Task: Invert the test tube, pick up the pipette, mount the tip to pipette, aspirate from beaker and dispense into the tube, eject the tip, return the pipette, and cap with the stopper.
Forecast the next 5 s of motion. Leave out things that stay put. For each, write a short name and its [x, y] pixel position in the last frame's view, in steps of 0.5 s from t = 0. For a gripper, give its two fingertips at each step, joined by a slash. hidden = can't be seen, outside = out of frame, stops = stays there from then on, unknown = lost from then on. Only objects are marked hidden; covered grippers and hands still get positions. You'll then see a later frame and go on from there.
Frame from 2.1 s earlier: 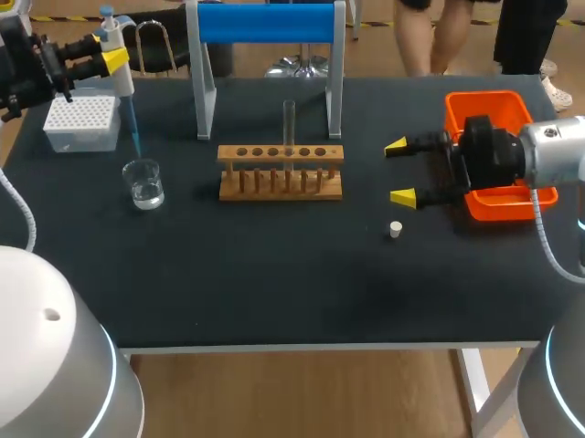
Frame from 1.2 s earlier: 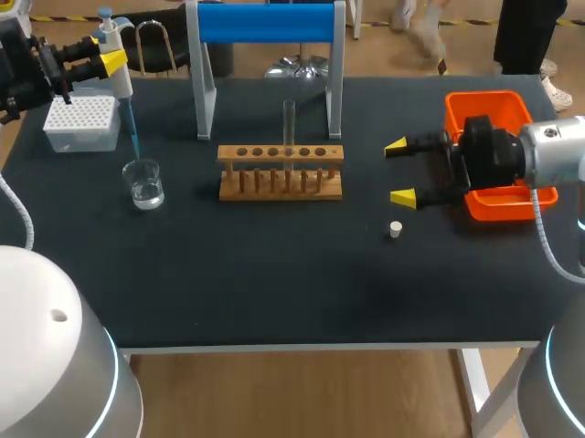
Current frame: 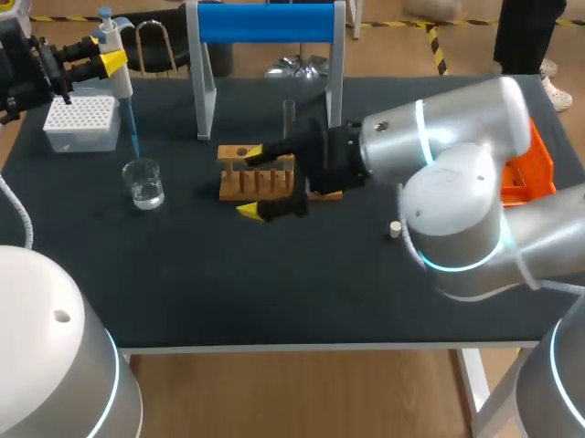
white and blue pipette with blue tip: [121, 80] [121, 80] [121, 80] [121, 80] [121, 80] [121, 80] [121, 85] [121, 94] [124, 106] [127, 116] [127, 122]
robot's left gripper: [119, 42]/[124, 51] [119, 42]/[124, 51] [119, 42]/[124, 51] [119, 42]/[124, 51] [119, 42]/[124, 51] [119, 42]/[124, 51] [119, 44]/[124, 52] [119, 57]/[124, 66] [121, 68]/[126, 77] [125, 81]/[129, 90] [125, 87]/[129, 96]
robot's right gripper: [239, 209]/[243, 165] [201, 210]/[209, 168] [180, 207]/[197, 169] [172, 206]/[192, 170] stops

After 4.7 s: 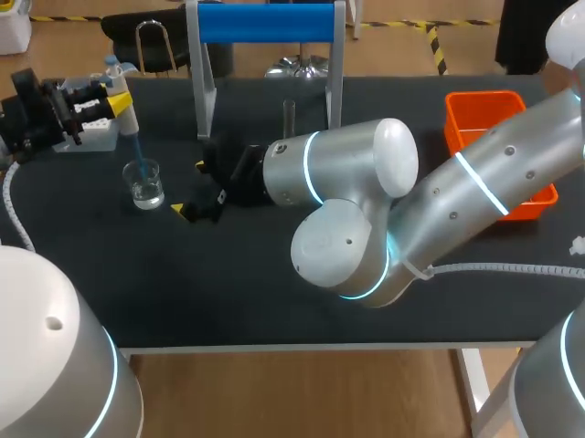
robot's right gripper: [173, 208]/[195, 171] [173, 208]/[195, 171] [173, 208]/[195, 171] [173, 208]/[195, 171] [166, 201]/[187, 163] [169, 147]/[191, 109] [171, 105]/[179, 77] [145, 68]/[146, 67] [116, 58]/[116, 58] [102, 58]/[102, 58] [97, 58]/[97, 58]

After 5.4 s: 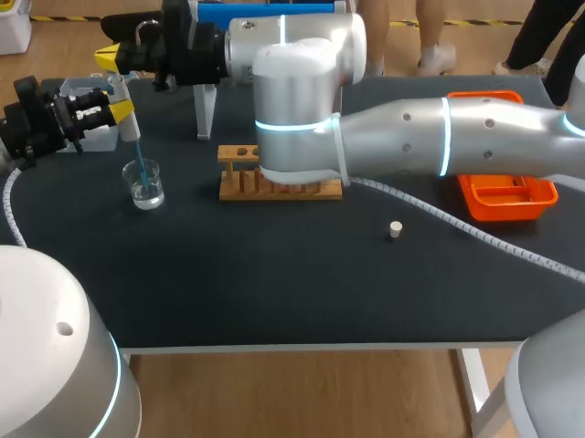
robot's right gripper: [94, 59]/[94, 59] [92, 62]/[92, 62] [94, 66]/[94, 66] [97, 71]/[97, 71] [100, 80]/[100, 80] [98, 73]/[98, 73] [97, 40]/[97, 39] [150, 50]/[161, 20] [233, 51]/[246, 13] [300, 67]/[308, 28] [324, 97]/[325, 58]

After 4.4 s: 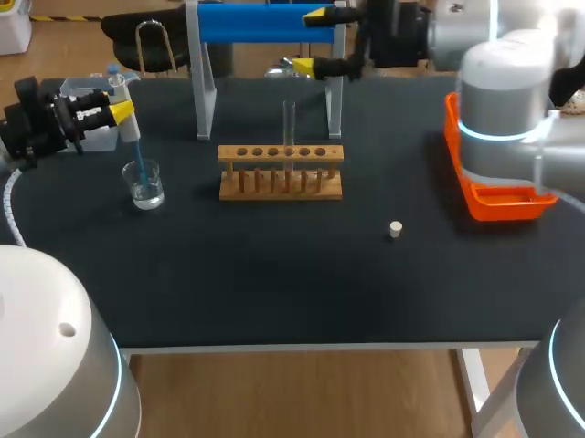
robot's right gripper: [289, 62]/[299, 24] [324, 91]/[325, 52] [316, 115]/[315, 79] [305, 132]/[303, 98] [295, 135]/[293, 101] [282, 136]/[282, 102] [274, 143]/[275, 109] stops

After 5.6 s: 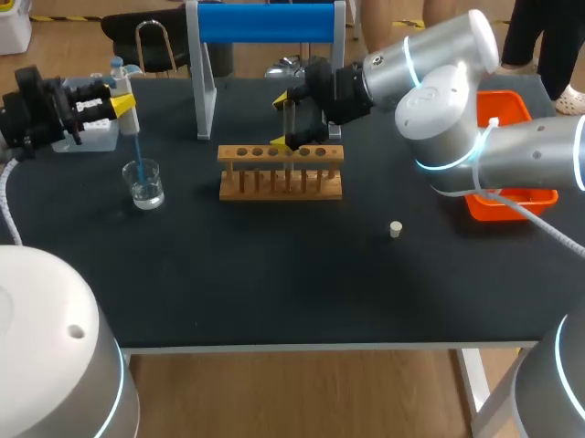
white and blue pipette with blue tip: [128, 120] [126, 107] [138, 76] [177, 51] [224, 28] [271, 5] [271, 5] [272, 5] [279, 5] [286, 6] [287, 11]
robot's left gripper: [129, 86]/[133, 95] [128, 71]/[132, 81] [140, 36]/[144, 46] outside outside outside outside outside outside outside outside

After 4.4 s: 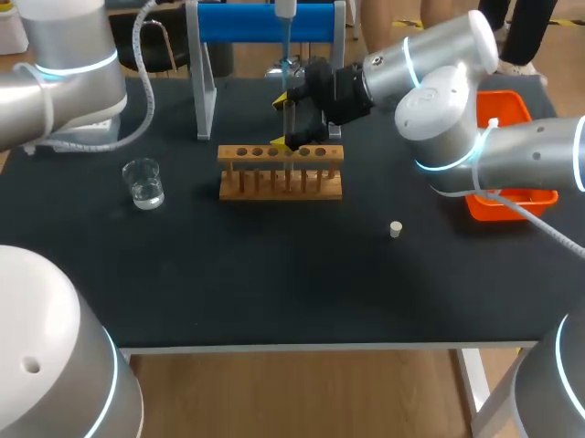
white and blue pipette with blue tip: [285, 5] [287, 10] [289, 14] [290, 18] [291, 22] [291, 26] [290, 27] [288, 30] [286, 31] [289, 31] [292, 31]

